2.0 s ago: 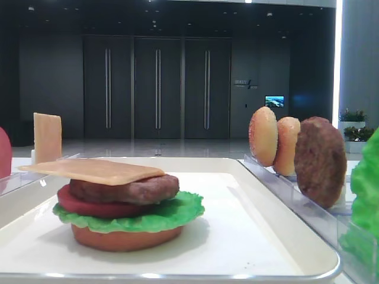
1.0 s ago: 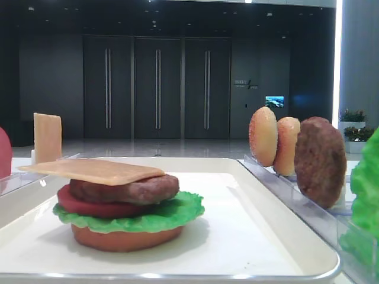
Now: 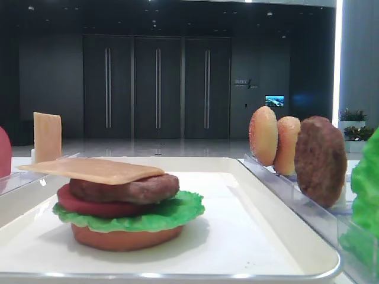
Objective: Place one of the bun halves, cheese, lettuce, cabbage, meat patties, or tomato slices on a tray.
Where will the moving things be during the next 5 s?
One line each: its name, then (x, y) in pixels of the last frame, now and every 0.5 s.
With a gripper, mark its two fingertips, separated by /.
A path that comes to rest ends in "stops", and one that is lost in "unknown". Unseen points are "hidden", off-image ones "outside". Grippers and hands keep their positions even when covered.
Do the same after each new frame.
sesame top bun half: (263, 136) (263, 136) (263, 136) (263, 136) (263, 136) (263, 136) (263, 136) (262, 134) (261, 128) (275, 67) (300, 57)
robot's right gripper: outside outside (287, 35)/(316, 42) (249, 74)/(277, 80) (246, 94)/(275, 100) (242, 110)/(270, 116) (238, 124)/(266, 130) (245, 125)/(266, 129) (251, 122)/(263, 125) (260, 50)/(273, 54) (288, 36)/(304, 39)

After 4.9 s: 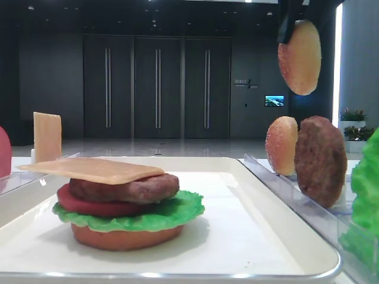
sesame top bun half: (300, 57) hidden hidden hidden hidden (103, 24) (95, 43) (80, 72) (71, 82) (65, 90) (56, 89)
robot's right gripper: (282, 44)/(297, 47) outside outside outside outside outside (115, 13)/(127, 45) (79, 29)/(92, 60) (79, 38)/(92, 69) (75, 55)/(88, 86) (64, 49)/(75, 77)

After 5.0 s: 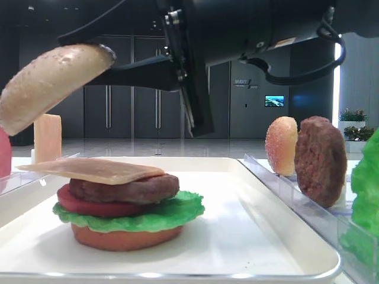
sesame top bun half: (54, 88) (77, 103) (80, 103) (82, 103) (82, 103) (82, 103) (84, 109) (88, 121) (92, 133) (92, 132) (102, 143)
robot's right gripper: (65, 48)/(76, 77) (86, 67)/(95, 93) (92, 63)/(101, 89) (93, 68)/(101, 94) (92, 67)/(101, 93) (92, 67)/(101, 93) (92, 68)/(101, 94) (97, 86)/(107, 110) (98, 94)/(109, 118) (98, 93)/(111, 123) (99, 97)/(121, 140)

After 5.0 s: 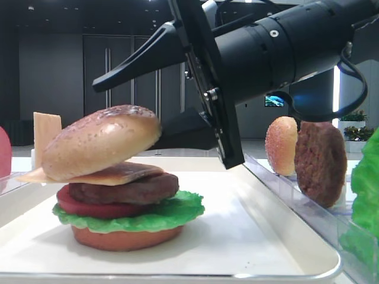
sesame top bun half: (101, 143) (104, 147) (107, 152) (110, 156) stops
robot's right gripper: (99, 96)/(121, 139) (103, 106)/(130, 152) (117, 105)/(147, 147) (135, 103)/(167, 138) (173, 58)/(203, 91) (367, 31)/outside outside outside outside outside outside

